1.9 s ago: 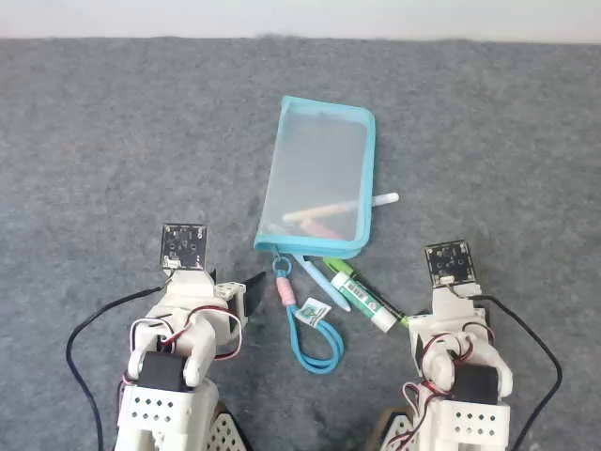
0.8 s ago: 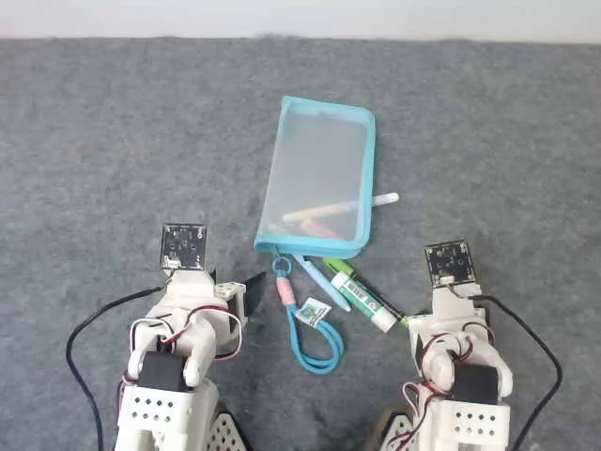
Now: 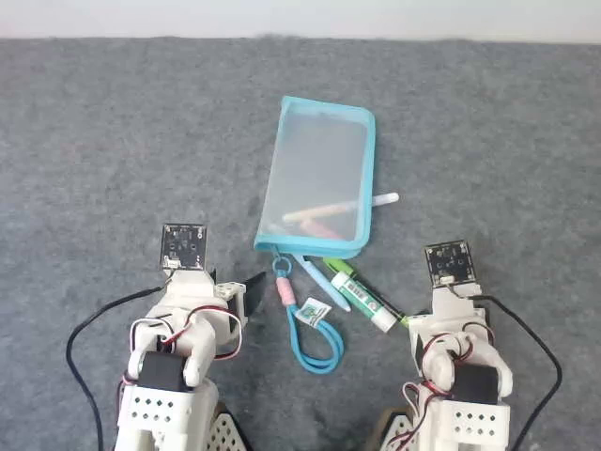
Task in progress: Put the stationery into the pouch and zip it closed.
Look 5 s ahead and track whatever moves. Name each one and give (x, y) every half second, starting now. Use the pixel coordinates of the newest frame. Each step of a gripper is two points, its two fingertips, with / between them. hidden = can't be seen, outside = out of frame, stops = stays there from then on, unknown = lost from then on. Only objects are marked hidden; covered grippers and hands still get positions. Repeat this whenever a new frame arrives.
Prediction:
left gripper: (214, 270)/(266, 272) (214, 270)/(266, 272) (214, 270)/(266, 272) (214, 270)/(266, 272) (214, 270)/(266, 272) (214, 270)/(266, 272) (208, 269)/(258, 271) (180, 265)/(222, 265) (151, 261)/(185, 259) (121, 260)/(150, 256) (95, 260)/(122, 253)
right gripper: (417, 314)/(428, 310) (417, 314)/(428, 310) (417, 314)/(428, 310) (417, 314)/(428, 310) (417, 314)/(428, 310) (417, 314)/(428, 310) (416, 310)/(430, 305) (409, 294)/(442, 278) (403, 277)/(453, 251) (357, 264)/(411, 229) (293, 289)/(330, 262)

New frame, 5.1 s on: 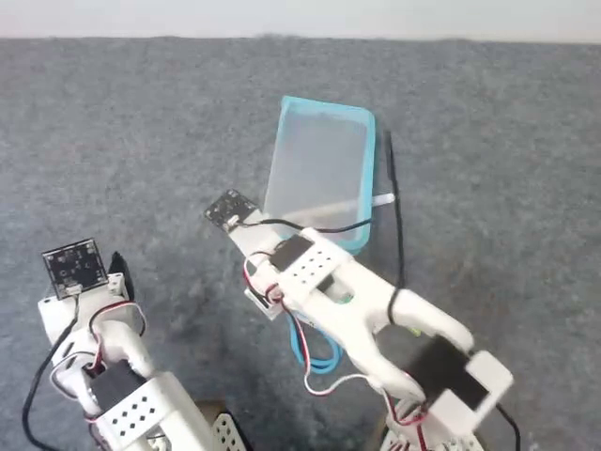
translucent pouch with blue trim: (319, 177) (319, 177) (319, 177) (319, 177) (319, 177) (346, 174) (350, 176) (339, 181) (334, 185) (340, 187) (357, 196)
left gripper: (90, 259)/(116, 252) (95, 256)/(122, 249) (101, 254)/(130, 246) (101, 254)/(130, 246) (101, 254)/(130, 246) (171, 256)/(196, 259) (206, 251)/(240, 260) (218, 242)/(270, 252) (221, 234)/(283, 244) (210, 227)/(272, 233) (211, 226)/(272, 233)
right gripper: (282, 296)/(316, 271) (282, 299)/(314, 276) (272, 308)/(302, 287) (278, 299)/(302, 282) (286, 289)/(296, 284) (327, 248)/(336, 241) (332, 239)/(340, 233) (312, 253)/(321, 246) (306, 267)/(314, 260) (319, 280)/(327, 274) (340, 279)/(348, 273)

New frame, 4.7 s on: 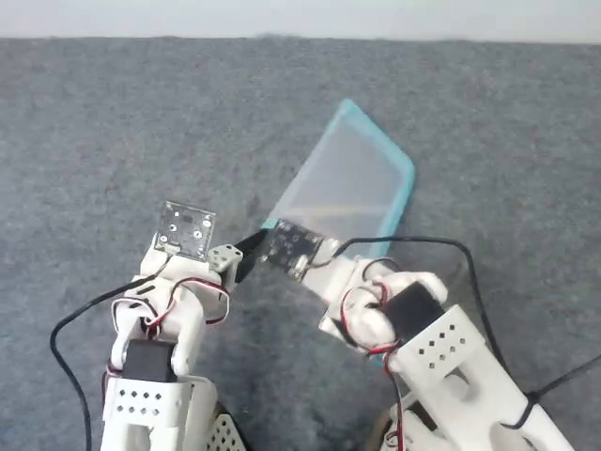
translucent pouch with blue trim: (342, 188) (368, 201) (372, 205) (361, 205) (356, 204) (355, 203) (356, 206) (359, 212) (361, 218) (379, 246) (386, 270)
left gripper: (206, 224)/(268, 229) (214, 228)/(276, 235) (221, 230)/(283, 239) (225, 232)/(289, 241) (229, 234)/(292, 244) (233, 234)/(291, 247) (237, 236)/(294, 252) (244, 239)/(300, 263) (243, 233)/(295, 260) (248, 226)/(286, 260) (260, 226)/(280, 259)
right gripper: (325, 286)/(332, 279) (350, 275)/(358, 268) (351, 268)/(359, 261) (335, 263)/(343, 257) (325, 262)/(333, 255) (319, 263)/(327, 256) (315, 268)/(323, 261) (314, 280)/(321, 273) (314, 288)/(321, 281) (312, 304)/(319, 297) (310, 310)/(316, 303)

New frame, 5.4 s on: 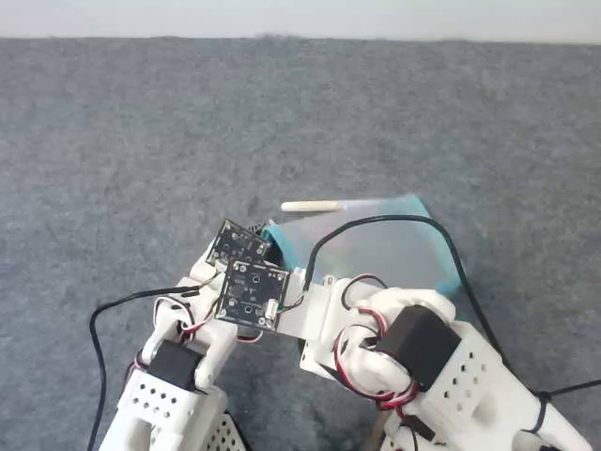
translucent pouch with blue trim: (364, 252) (323, 217) (287, 188) (279, 180) (278, 182) (280, 180) (281, 179) (281, 179) (281, 178) (283, 180) (291, 195)
cream and white pen: (340, 205) (306, 197) (277, 190) stops
left gripper: (262, 225)/(270, 238) (233, 219)/(241, 225) (209, 215)/(217, 215) (207, 214)/(216, 214) (206, 214)/(215, 215) (210, 214)/(219, 216) (213, 214)/(221, 216) (213, 214)/(222, 216) (212, 213)/(231, 218) (211, 210)/(250, 224) (215, 212)/(250, 229)
right gripper: (310, 310)/(316, 303) (332, 281)/(339, 273) (352, 253)/(359, 245) (358, 239)/(368, 229) (333, 255)/(357, 231) (306, 253)/(333, 210) (288, 247)/(320, 192) (286, 235)/(317, 186) (287, 229)/(308, 200) (293, 232)/(303, 220) (302, 249)/(312, 237)

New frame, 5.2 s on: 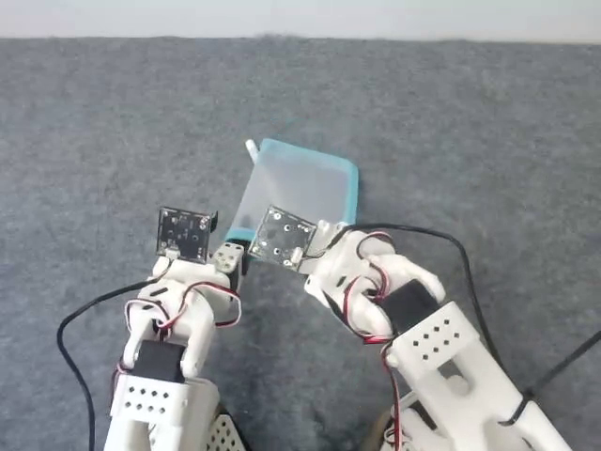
translucent pouch with blue trim: (295, 201) (266, 197) (238, 193) (232, 192) (232, 192) (232, 192) (232, 192) (232, 192) (232, 192) (237, 192) (243, 192)
green and black pen: hidden hidden (370, 296) (370, 296) (370, 296) (398, 279) (432, 258) (448, 247) (435, 252) (386, 261) (326, 271)
cream and white pen: (274, 189) (269, 187) (263, 185) stops
left gripper: (217, 212)/(250, 231) (194, 208)/(217, 220) (171, 205)/(185, 209) (166, 204)/(178, 207) (166, 204)/(178, 207) (166, 204)/(178, 207) (166, 204)/(178, 207) (167, 204)/(179, 207) (168, 206)/(179, 208) (174, 205)/(185, 209) (181, 205)/(191, 209)
right gripper: (305, 256)/(316, 244) (327, 256)/(347, 244) (349, 256)/(379, 244) (362, 287)/(395, 273) (367, 298)/(387, 288) (395, 283)/(410, 276) (429, 264)/(441, 258) (445, 254)/(455, 250) (432, 258)/(443, 255) (384, 268)/(394, 262) (328, 279)/(336, 271)

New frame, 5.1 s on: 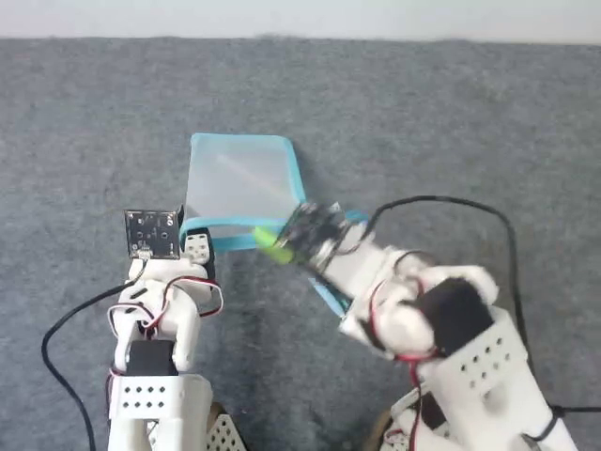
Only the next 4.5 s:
translucent pouch with blue trim: (244, 192) (245, 192) (254, 192) (258, 187) (239, 189) stops
green and black pen: (315, 272) (305, 259) (286, 236) hidden (208, 179) stops
green and white glue stick: hidden hidden (355, 304) hidden (355, 304) (355, 304) (355, 304) (365, 299) (387, 263) (294, 270)
left gripper: (182, 205)/(193, 209) (184, 205)/(195, 209) (195, 207)/(205, 211) (206, 210)/(217, 214) (180, 210)/(191, 213) (166, 210)/(176, 211) (165, 210)/(176, 211) (165, 210)/(176, 211) (165, 210)/(176, 211) (173, 209)/(183, 211)
right gripper: (316, 281)/(325, 272) (304, 266)/(313, 257) (285, 241)/(294, 233) (247, 208)/(265, 194) (289, 219)/(312, 203) (331, 253)/(354, 239) (341, 293)/(365, 278) (358, 307)/(378, 295) (383, 277)/(401, 268) (295, 282)/(307, 268)

